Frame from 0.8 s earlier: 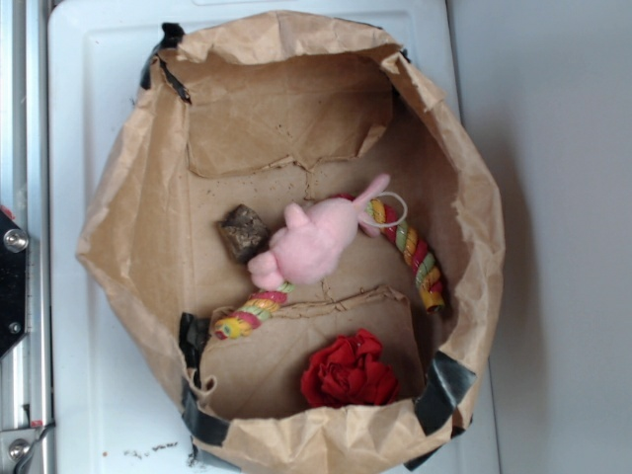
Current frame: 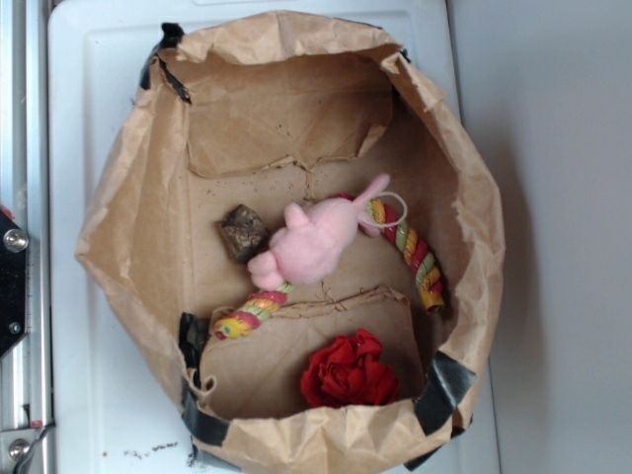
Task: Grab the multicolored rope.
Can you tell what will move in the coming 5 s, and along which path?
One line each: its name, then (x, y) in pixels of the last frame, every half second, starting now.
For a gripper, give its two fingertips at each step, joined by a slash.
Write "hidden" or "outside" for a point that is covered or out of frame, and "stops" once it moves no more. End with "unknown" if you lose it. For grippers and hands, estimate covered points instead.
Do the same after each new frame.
robot gripper: outside outside outside (94, 232)/(104, 331) (114, 206)/(127, 301) (135, 185)/(153, 275) (156, 184)/(176, 270) (179, 186)/(199, 268) (225, 188)/(244, 267) (260, 210)/(280, 289) (239, 227)/(258, 306)

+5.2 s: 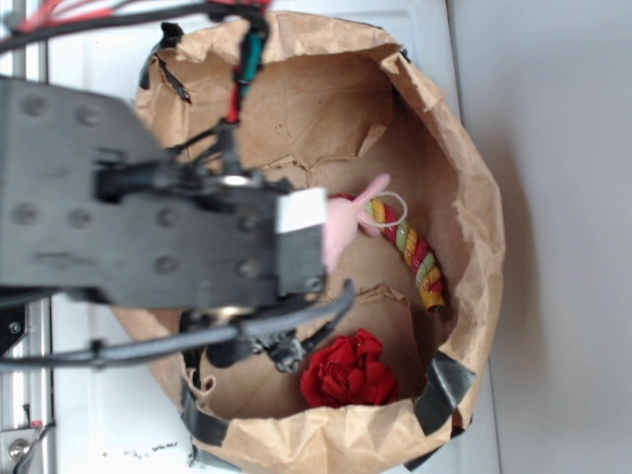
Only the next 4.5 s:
multicolored twisted rope: (338, 253) (338, 253) (338, 253) (338, 253) (338, 253) (338, 253) (344, 248) (353, 242) (350, 229) (330, 204)
pink plush bunny: (314, 238) (314, 238) (314, 238) (314, 238) (314, 238) (314, 238) (319, 228) (324, 217) (328, 209) hidden
robot gripper: (227, 232)/(247, 311) (207, 265)/(226, 340) (227, 276)/(247, 346) (248, 281)/(263, 342) (247, 288)/(262, 334) (245, 297)/(259, 326) (264, 285)/(277, 310) (287, 267)/(300, 293) (292, 235)/(305, 261) (269, 179)/(281, 206)

